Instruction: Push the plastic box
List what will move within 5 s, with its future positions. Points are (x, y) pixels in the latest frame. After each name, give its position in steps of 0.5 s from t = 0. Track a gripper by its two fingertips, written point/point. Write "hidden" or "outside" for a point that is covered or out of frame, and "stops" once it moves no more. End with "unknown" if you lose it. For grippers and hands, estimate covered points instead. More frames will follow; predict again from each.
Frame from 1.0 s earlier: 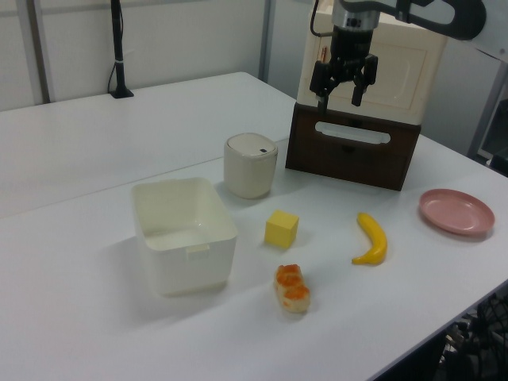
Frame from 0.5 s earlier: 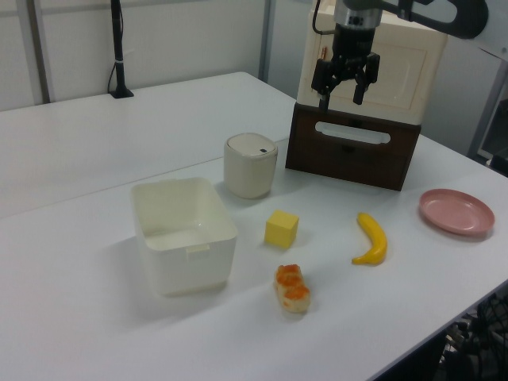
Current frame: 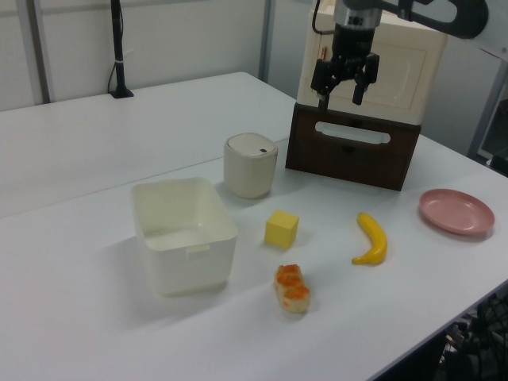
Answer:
white plastic box: (183, 235) (183, 235) (183, 235) (183, 235) (183, 235) (183, 235) (183, 235) (183, 235) (183, 235) (174, 234) (168, 234)
gripper: (356, 104)/(324, 110) (356, 108)/(325, 115) (356, 112)/(327, 119) (356, 113)/(330, 122) (328, 134)/(302, 142) (296, 150)/(271, 161) (291, 161)/(279, 177) (286, 176)/(288, 195) (260, 196)/(261, 218) (234, 221)/(229, 246) (264, 184)/(255, 205)

